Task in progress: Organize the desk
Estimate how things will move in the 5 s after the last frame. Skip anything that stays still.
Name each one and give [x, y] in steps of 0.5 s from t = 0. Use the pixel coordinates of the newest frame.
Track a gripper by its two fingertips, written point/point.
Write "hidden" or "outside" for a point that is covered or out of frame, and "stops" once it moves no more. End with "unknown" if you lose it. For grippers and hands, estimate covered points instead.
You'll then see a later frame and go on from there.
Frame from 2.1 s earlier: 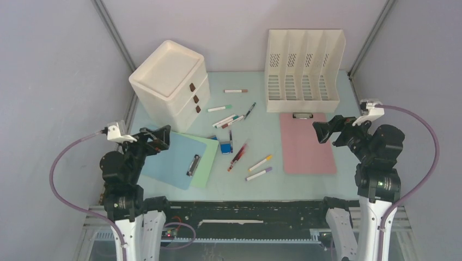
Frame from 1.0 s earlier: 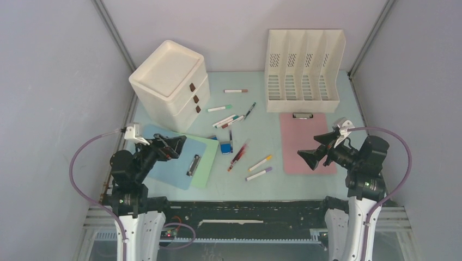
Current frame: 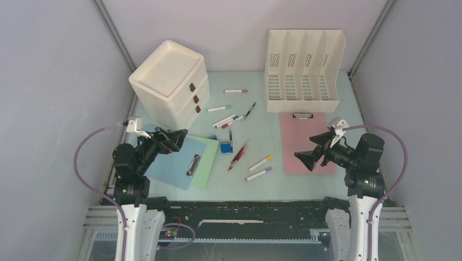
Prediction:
robot's left gripper: [171, 130]/[186, 129] [177, 136]/[195, 134] [170, 127]/[191, 126] [173, 132]/[193, 136] [171, 131]/[190, 133] [174, 130]/[193, 133] [199, 139]/[217, 144] [195, 146]/[214, 150] [192, 151]/[211, 150] [186, 152]/[206, 153] [191, 163]/[198, 163]
robot's right gripper: [295, 152]/[309, 138] [286, 154]/[299, 140] [290, 147]/[306, 136] [293, 127]/[309, 119] [306, 128]/[324, 124] [306, 128]/[324, 124] [293, 146]/[306, 133] [293, 152]/[306, 138] stops

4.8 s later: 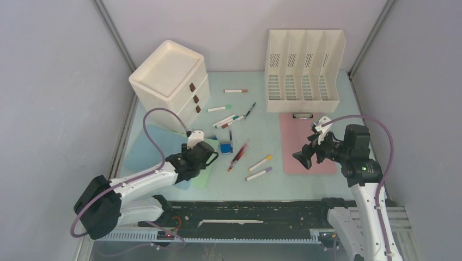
blue clipboard: [166, 156] [166, 156] [167, 159] [172, 163] [183, 162] [193, 161] [193, 161] [193, 161] [194, 159] [198, 154] [207, 145]
robot's left gripper: [190, 159]/[200, 159] [194, 163]/[198, 163] [198, 163]/[198, 163] [205, 164]/[205, 164] [223, 151]/[223, 151] [227, 146]/[234, 146] [212, 149]/[232, 152] [217, 149]/[234, 152] [221, 154]/[229, 156] [223, 152]/[227, 152] [230, 133]/[234, 133]
robot's right gripper: [293, 154]/[307, 138] [293, 154]/[307, 139] [293, 155]/[306, 139] [293, 155]/[306, 139] [267, 175]/[270, 157] [252, 158]/[259, 150] [272, 139]/[281, 131] [275, 141]/[282, 133] [275, 142]/[282, 133] [271, 149]/[276, 139] [259, 164]/[261, 149]

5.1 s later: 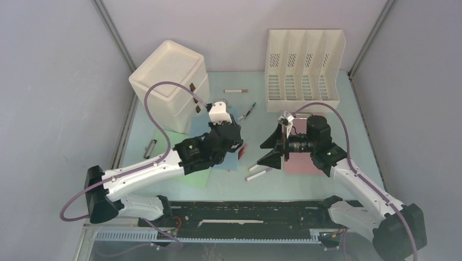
blue clipboard: [213, 140] [221, 136] [228, 133] [232, 132] [236, 131] [239, 134] [240, 139] [235, 149] [234, 153] [239, 152] [243, 150]
robot's left gripper: [235, 126]/[239, 126] [247, 117]/[251, 116] [249, 114]/[252, 113] [249, 114]/[265, 109] [246, 105]/[264, 104] [228, 104]/[245, 111] [217, 107]/[230, 120] [228, 123]/[233, 138] [235, 140]/[235, 140] [236, 134]/[236, 134] [228, 119]/[232, 133]
robot's right gripper: [257, 162]/[259, 147] [246, 160]/[252, 147] [254, 150]/[254, 150] [265, 141]/[265, 141] [268, 142]/[268, 142] [276, 141]/[276, 141] [278, 150]/[278, 150] [275, 158]/[275, 158] [274, 158]/[274, 153] [271, 160]/[269, 153] [274, 151]/[274, 151]

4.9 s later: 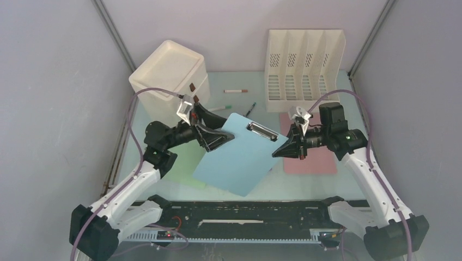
blue clipboard: [240, 154] [274, 107] [314, 53] [315, 55] [302, 59] [301, 56] [298, 57] [295, 60] [291, 63] stops
robot's left gripper: [231, 121]/[234, 135] [206, 108]/[219, 120] [189, 114]/[207, 124] [188, 114]/[207, 124] [188, 114]/[207, 124] [189, 114]/[207, 124] [189, 114]/[207, 124] [193, 116]/[210, 124] [201, 135]/[217, 139] [200, 145]/[221, 146] [203, 149]/[216, 151]
robot's right gripper: [272, 153]/[272, 153] [306, 113]/[306, 113] [329, 69]/[329, 69] [328, 68]/[328, 68] [313, 67]/[313, 67] [312, 62]/[312, 62] [310, 62]/[310, 62] [302, 78]/[313, 76] [303, 117]/[315, 109] [293, 139]/[303, 129] [293, 139]/[302, 129]

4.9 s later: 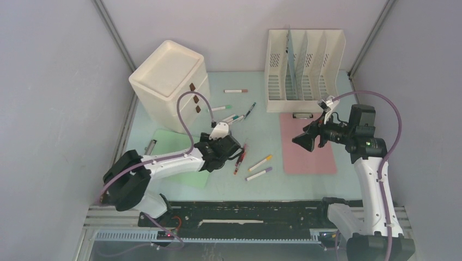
green clipboard: [180, 158] [180, 158] [179, 157] [177, 158] [181, 155] [188, 151] [192, 150] [198, 152] [203, 155] [206, 159] [211, 166]
robot's left gripper: [202, 148]/[216, 150] [207, 153]/[215, 155] [207, 153]/[212, 155] [207, 154]/[207, 154] [209, 151]/[209, 151] [202, 149]/[202, 149] [207, 145]/[207, 145] [214, 142]/[214, 142] [221, 149]/[221, 149] [228, 155]/[228, 155] [227, 157]/[233, 161]
robot's right gripper: [293, 139]/[303, 129] [292, 139]/[302, 129] [291, 140]/[301, 129] [291, 140]/[300, 130] [286, 143]/[294, 132] [275, 151]/[279, 141] [261, 150]/[262, 146] [239, 132]/[242, 137] [224, 134]/[231, 143] [219, 147]/[221, 150] [223, 148]/[223, 148]

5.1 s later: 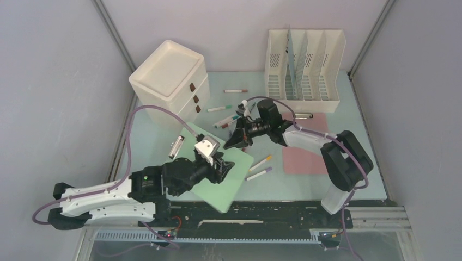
green clipboard: [212, 167] [235, 142] [274, 109] [271, 116] [266, 121] [258, 123] [252, 138] [254, 147] [265, 138] [307, 95] [333, 62]
robot's left gripper: [224, 154]/[234, 162] [207, 143]/[224, 157] [222, 131]/[233, 139] [230, 126]/[236, 129] [237, 126]/[240, 127] [238, 127]/[238, 127] [235, 137]/[235, 137] [235, 141]/[235, 141] [223, 134]/[231, 142] [199, 141]/[211, 149] [195, 142]/[206, 149]
robot's right gripper: [224, 147]/[224, 147] [255, 126]/[255, 126] [300, 110]/[300, 110] [298, 115]/[298, 115] [292, 118]/[292, 118] [290, 119]/[290, 119] [278, 139]/[279, 127] [278, 137]/[278, 134] [287, 132]/[287, 132] [328, 102]/[328, 102] [358, 68]/[358, 68]

